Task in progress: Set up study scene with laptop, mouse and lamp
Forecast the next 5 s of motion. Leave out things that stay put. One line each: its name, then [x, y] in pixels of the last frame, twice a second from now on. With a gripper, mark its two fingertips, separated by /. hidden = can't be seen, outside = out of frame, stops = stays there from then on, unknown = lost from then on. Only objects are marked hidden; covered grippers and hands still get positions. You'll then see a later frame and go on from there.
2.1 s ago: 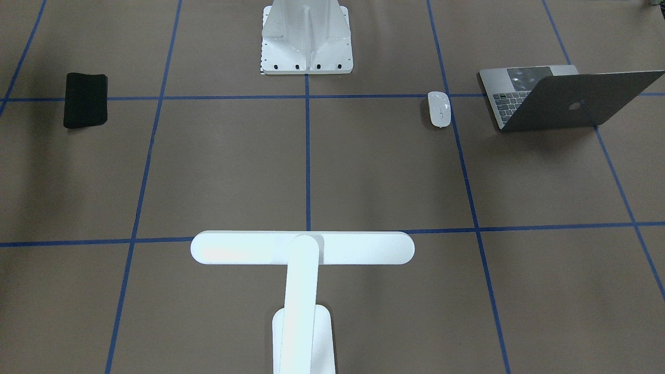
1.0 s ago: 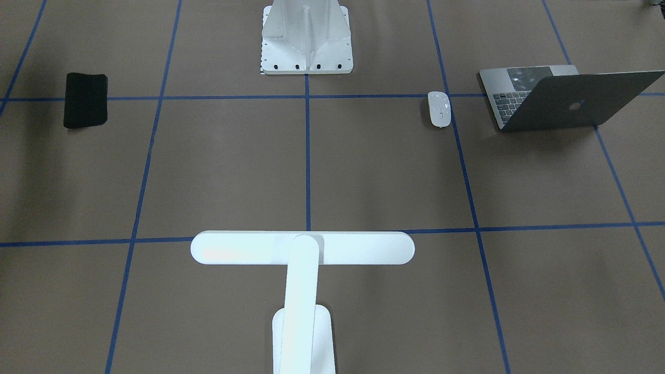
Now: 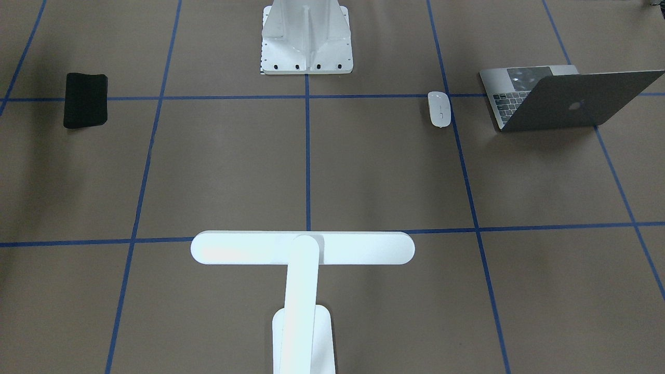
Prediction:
grey open laptop: [559, 98] [559, 98] [559, 98] [559, 98] [559, 98] [559, 98] [558, 98] [558, 98] [550, 98] [538, 100] [526, 101]
robot's left gripper: outside outside [647, 78]/[650, 108] [630, 67]/[634, 98] [604, 66]/[610, 98] [595, 62]/[599, 94] [593, 67]/[597, 91] [587, 88]/[587, 90] [573, 91]/[573, 93] [562, 92]/[562, 94] [548, 91]/[548, 93]

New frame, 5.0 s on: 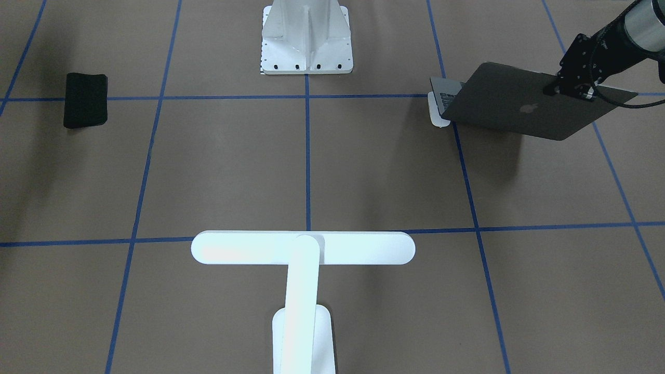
grey open laptop: [525, 101] [513, 94] [479, 103] [442, 114] [413, 136] [390, 164] [368, 188] [360, 192] [352, 195] [348, 196] [346, 196]
robot's left gripper: [547, 91]/[547, 93] [533, 83]/[533, 86] [505, 84]/[505, 87] [456, 97]/[456, 100] [414, 133]/[414, 136] [386, 169]/[386, 172] [371, 190]/[371, 193] [356, 209]/[356, 212] [354, 214]/[354, 217] [357, 215]/[357, 220] [357, 200]/[357, 231]

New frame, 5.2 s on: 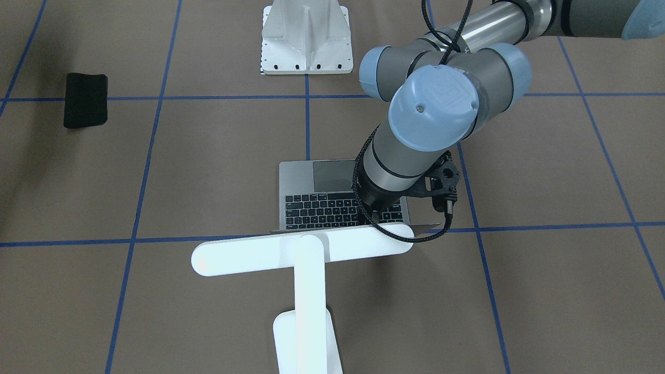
robot's left gripper: [357, 193]/[357, 233] [356, 184]/[355, 230] [387, 149]/[380, 191] [430, 106]/[409, 135] [470, 89]/[438, 107] [545, 90]/[507, 103] [629, 94]/[583, 100] outside/[617, 92] outside/[637, 84] outside/[646, 78] outside/[651, 75]
robot's right gripper: outside outside outside outside outside outside outside outside [32, 111]/[1, 119] [56, 110]/[27, 120] [70, 105]/[42, 116]

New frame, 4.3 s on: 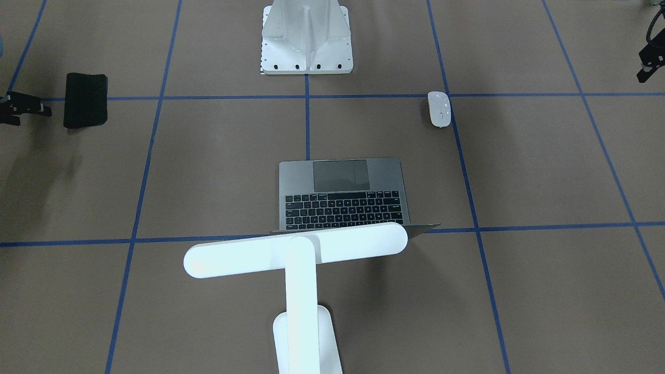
black mouse pad: [86, 100] [86, 100] [86, 100] [87, 100] [88, 100] [91, 103] [98, 110] [104, 116] [115, 132] [125, 147] [145, 153]
robot's left gripper: outside/[642, 79] outside/[650, 76] outside/[652, 74] outside/[654, 72] outside/[655, 71] outside/[657, 71] outside/[663, 70] stops
robot's right gripper: [49, 112]/[20, 121] [66, 107]/[37, 117] [74, 104]/[46, 115] [79, 102]/[51, 112] [78, 103]/[59, 110] [71, 107]/[71, 107] [80, 104]/[79, 104] [89, 114]/[89, 114] [101, 133]/[100, 133] [113, 143]/[112, 143] [139, 148]/[138, 148]

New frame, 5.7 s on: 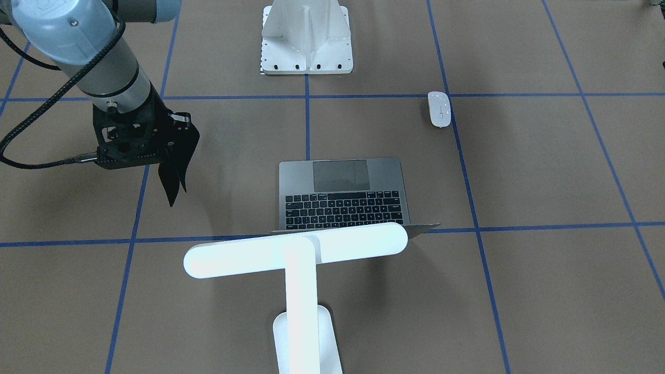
black mouse pad: [178, 159] [196, 183] [204, 192] stops
robot's left gripper: outside outside outside outside/[664, 71] outside/[656, 77] [631, 94]/[587, 96] [551, 107]/[510, 111] [506, 124]/[469, 127] [478, 127]/[443, 127] [459, 120]/[426, 118] [465, 116]/[434, 114]
robot's right gripper: [167, 147]/[166, 147] [176, 147]/[169, 148] [193, 143]/[150, 148] [178, 148]/[130, 152] [151, 153]/[103, 156] [126, 148]/[78, 153] [102, 146]/[54, 153] [67, 144]/[17, 154] [43, 140]/outside [32, 138]/outside [28, 138]/outside

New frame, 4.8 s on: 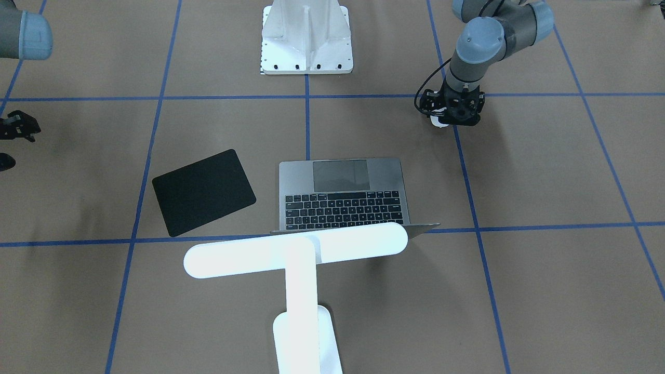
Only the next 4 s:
white computer mouse: [439, 109] [442, 108] [444, 107] [446, 106] [441, 104] [435, 101] [420, 101] [387, 106] [347, 112]
robot's left gripper: [462, 118]/[429, 116] [462, 114]/[431, 113] [459, 113]/[428, 111] [458, 111]/[429, 109] [453, 112]/[433, 110] [449, 109]/[429, 107] [429, 106]/[409, 104] [398, 109]/[376, 108] [359, 116]/[336, 116]
robot's right gripper: [28, 138]/outside [27, 138]/outside [26, 138]/outside [27, 138]/outside [27, 139]/outside [27, 139]/outside [20, 140]/outside outside outside

